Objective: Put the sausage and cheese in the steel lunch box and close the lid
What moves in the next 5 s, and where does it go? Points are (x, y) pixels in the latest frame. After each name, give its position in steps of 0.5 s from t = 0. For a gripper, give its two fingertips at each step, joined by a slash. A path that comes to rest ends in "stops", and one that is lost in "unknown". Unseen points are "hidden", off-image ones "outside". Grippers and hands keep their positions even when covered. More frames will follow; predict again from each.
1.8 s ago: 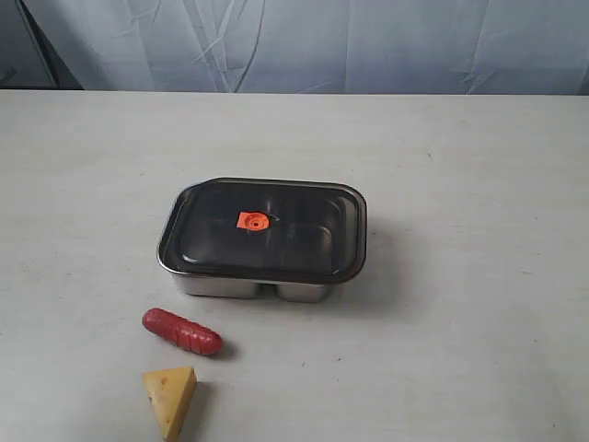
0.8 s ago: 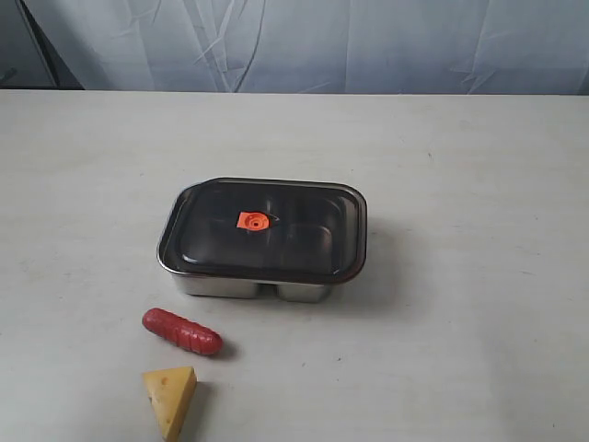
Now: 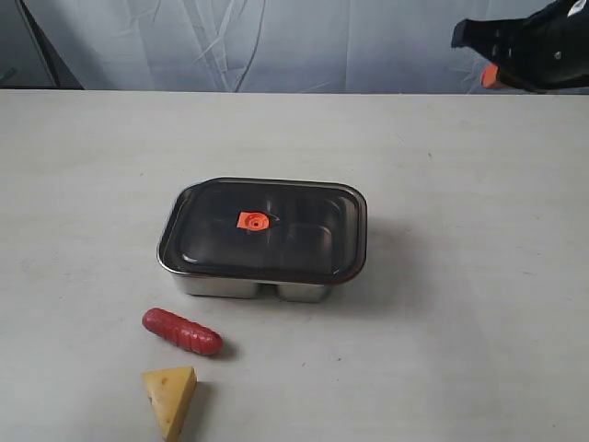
transparent lid with orange seal and valve: (263, 230) (263, 230) (263, 230) (263, 230) (263, 230) (263, 230) (263, 230) (262, 228) (263, 218) (281, 141) (371, 74)
robot's right gripper: (484, 82)/(484, 82) (408, 118)/(408, 118) (397, 179)/(403, 189) (399, 203)/(414, 223) (372, 228)/(385, 249) (358, 222)/(370, 242) (340, 238)/(354, 254) (342, 237)/(349, 246) (344, 223)/(351, 230) (342, 166)/(346, 174) (426, 43)/(438, 42)

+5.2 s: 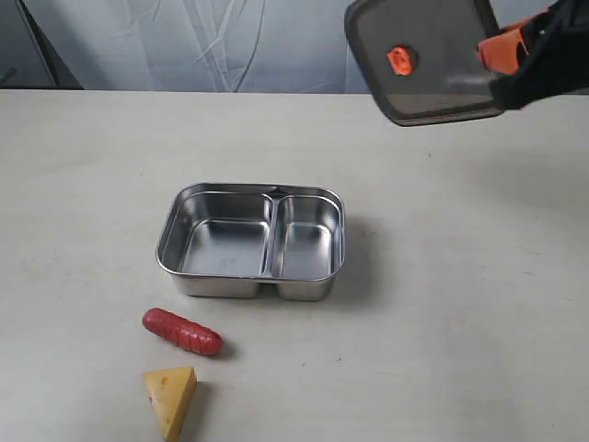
transparent lid with orange seal and valve: (425, 53) (473, 189) (444, 241) (440, 274) (427, 295) stops
red sausage: (182, 331) (182, 331) (182, 331) (182, 331) (182, 331) (182, 331) (182, 331) (182, 332) (183, 334) (180, 343) (171, 234)
robot's right gripper: (481, 54)/(494, 45) (507, 185)/(513, 169) (474, 283)/(476, 264) (465, 357)/(465, 327) (417, 337)/(431, 291) (297, 301)/(315, 253) (196, 325)/(214, 279) (161, 354)/(180, 311) (168, 363)/(188, 322) (177, 367)/(191, 336) (143, 257)/(162, 227)

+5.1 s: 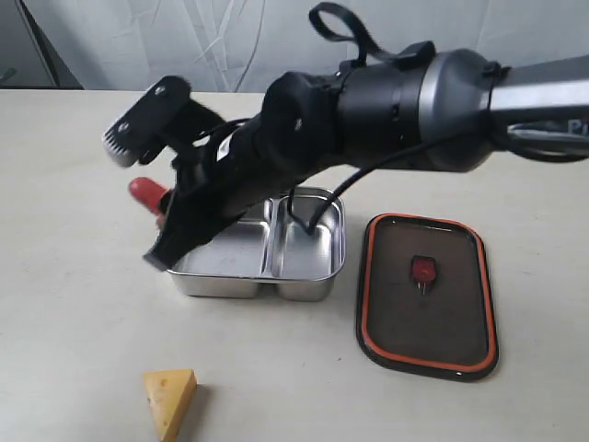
red sausage: (168, 206) (223, 217) (219, 257) (218, 258) hidden hidden hidden hidden hidden hidden hidden
yellow cheese wedge: (169, 400) (169, 400) (169, 400) (169, 400) (169, 400) (169, 400) (169, 400) (169, 400) (171, 400) (180, 400) (200, 314)
robot's right gripper: (161, 228)/(183, 202) (210, 235)/(231, 215) (208, 243)/(236, 220) (216, 275)/(249, 249) (148, 333)/(197, 309) (160, 363)/(208, 343) (147, 402)/(196, 381) (147, 411)/(229, 373) (134, 417)/(218, 381) (155, 413)/(197, 396) (150, 364)/(193, 339)

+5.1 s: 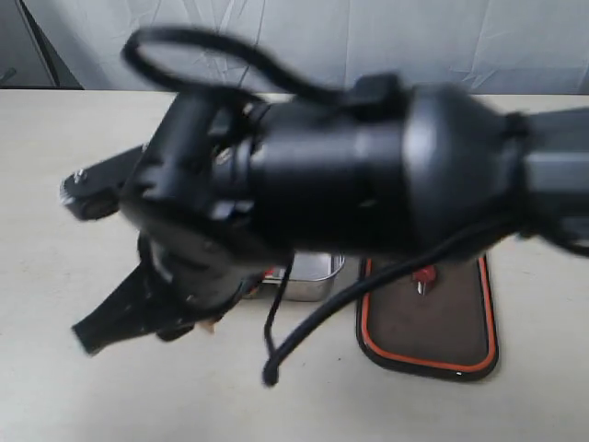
yellow cheese wedge: (204, 296) (324, 166) (323, 204) (313, 234) (309, 242) stops
robot's right gripper: (164, 324)/(207, 297) (297, 175)/(333, 161) (300, 217)/(330, 202) (299, 232)/(341, 208) (374, 190)/(412, 177) (485, 226)/(489, 225) (481, 202)/(485, 201) (459, 240)/(496, 230) (461, 234)/(496, 225) (463, 247)/(486, 242) (480, 248)/(489, 245)

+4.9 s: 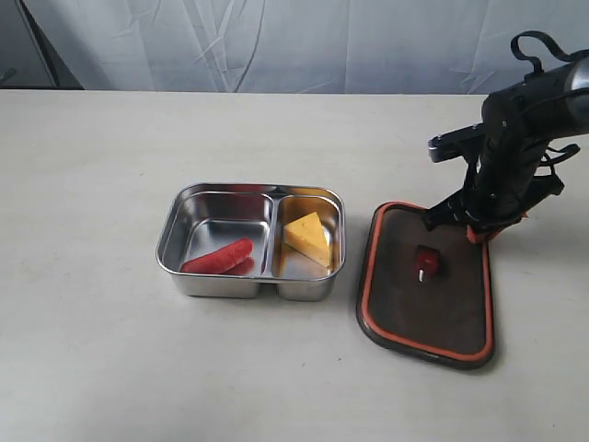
transparent lid with orange seal and valve: (427, 285) (459, 296) (455, 266) (419, 251) (384, 235) (339, 243) (300, 302) (295, 315) (295, 315) (292, 308) (273, 300)
robot's left gripper: outside outside outside outside (13, 289)/(13, 288) (53, 311)/(41, 313) (93, 321)/(87, 321) (125, 337)/(131, 331) (143, 327)/(150, 321) (150, 292)/(161, 285) (160, 297)/(171, 291)
robot's right gripper: (475, 247)/(484, 245) (505, 242)/(509, 241) (510, 210)/(514, 209) (508, 205)/(513, 204) (470, 192)/(474, 193) (416, 185)/(419, 186) (357, 215)/(360, 214) (345, 219)/(349, 218) (346, 219)/(349, 218) (345, 216)/(348, 214) (336, 201)/(339, 199)

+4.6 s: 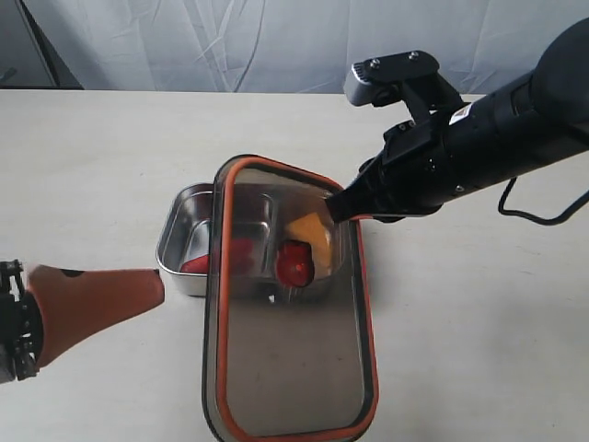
transparent lid with orange seal and valve: (289, 303) (271, 299) (253, 296) (236, 299) (220, 302) (206, 304) (202, 297) (186, 262) (139, 111) (218, 89) (243, 147)
robot's left gripper: (152, 293)/(163, 286) (160, 297)/(171, 291) (160, 295)/(171, 290) (161, 297)/(172, 292) (159, 299)/(165, 297) (155, 302)/(162, 302) (153, 294)/(160, 294) (145, 265)/(153, 265) (67, 89)/(83, 100) (171, 71)/(180, 93) (239, 127)/(242, 146)
robot's right gripper: (342, 209)/(346, 208) (335, 202)/(339, 201) (314, 196)/(317, 194) (289, 203)/(293, 202) (280, 205)/(283, 204) (279, 206)/(282, 204) (278, 200)/(281, 199) (285, 175)/(322, 155) (350, 119)/(393, 98) (418, 128)/(464, 109) outside

